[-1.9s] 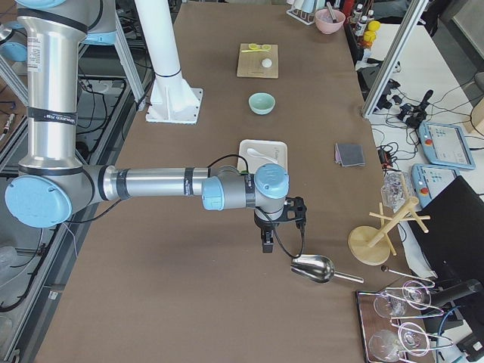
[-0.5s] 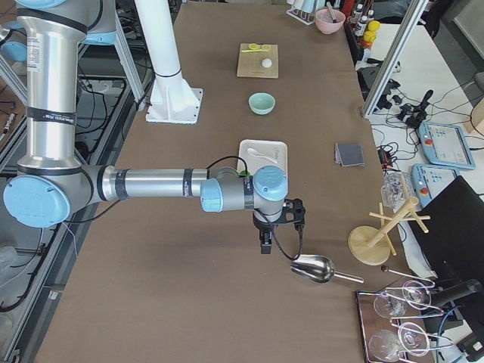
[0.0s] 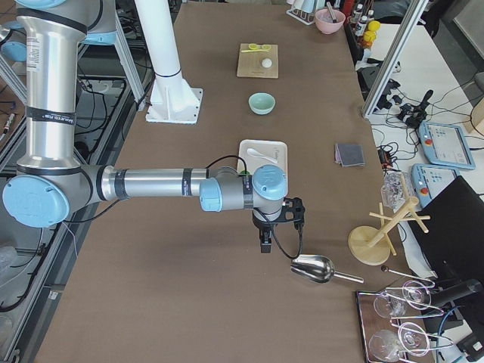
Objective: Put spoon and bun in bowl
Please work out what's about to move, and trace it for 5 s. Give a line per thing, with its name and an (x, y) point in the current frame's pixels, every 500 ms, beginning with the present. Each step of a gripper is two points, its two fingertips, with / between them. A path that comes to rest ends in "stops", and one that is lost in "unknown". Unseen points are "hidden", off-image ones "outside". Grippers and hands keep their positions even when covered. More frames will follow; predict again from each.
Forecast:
white spoon: (262, 155) (262, 155) (262, 155) (262, 155) (262, 155) (262, 155) (262, 155) (262, 155) (264, 148) (267, 136) (270, 125)
robot's right gripper: (263, 222)/(264, 247) (263, 221)/(265, 247) (264, 220)/(265, 246) (265, 200)/(267, 224) (270, 171)/(269, 192) (268, 149)/(264, 165) (265, 147)/(261, 161) (265, 149)/(262, 161) (264, 155)/(263, 160) (266, 148)/(264, 151) (272, 117)/(270, 120)

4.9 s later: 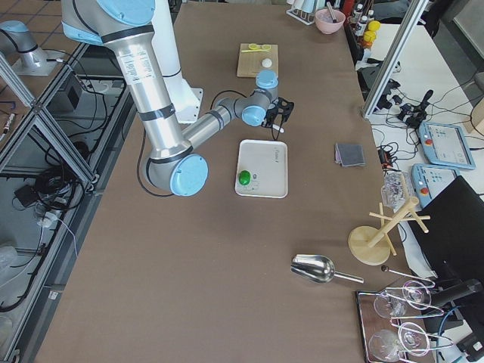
white spoon: (270, 126) (268, 119) (266, 111) hidden hidden hidden hidden hidden hidden hidden (265, 107)
white round bun: (266, 63) (266, 63) (266, 63) hidden hidden hidden hidden hidden hidden hidden (260, 103)
robot's left gripper: outside (269, 9)/(269, 12) (269, 18)/(269, 21) (267, 38)/(268, 43) (265, 56)/(264, 61) (266, 62)/(265, 65) (271, 68)/(270, 69) (266, 80)/(266, 80) (261, 84)/(261, 86) (269, 61)/(268, 65) (276, 25)/(272, 29)
robot's right gripper: (271, 123)/(270, 126) (270, 102)/(269, 105) (270, 97)/(265, 105) (275, 94)/(266, 108) (275, 104)/(267, 118) (274, 106)/(266, 121) (275, 115)/(266, 131) (275, 128)/(267, 144) (275, 132)/(266, 148) (274, 148)/(267, 166) (273, 184)/(269, 207)

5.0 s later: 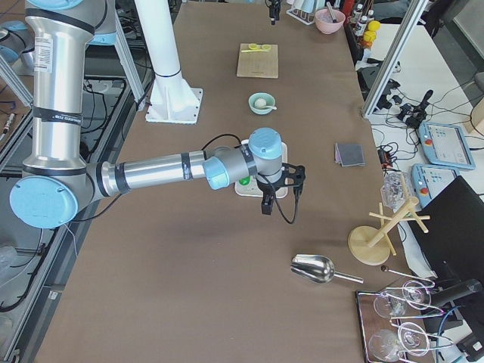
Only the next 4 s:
robot's left gripper: (276, 22)/(272, 26) (276, 4)/(271, 8) (275, 2)/(270, 7) (274, 2)/(270, 7) (274, 2)/(270, 7) (271, 0)/(268, 4) outside/(265, 3) outside/(268, 2) outside
robot's right gripper: (273, 188)/(270, 211) (270, 220)/(270, 247) (269, 222)/(269, 249) (269, 222)/(269, 249) (267, 222)/(267, 250) (264, 219)/(264, 246) (264, 217)/(265, 243) (264, 214)/(265, 241) (263, 209)/(264, 236)

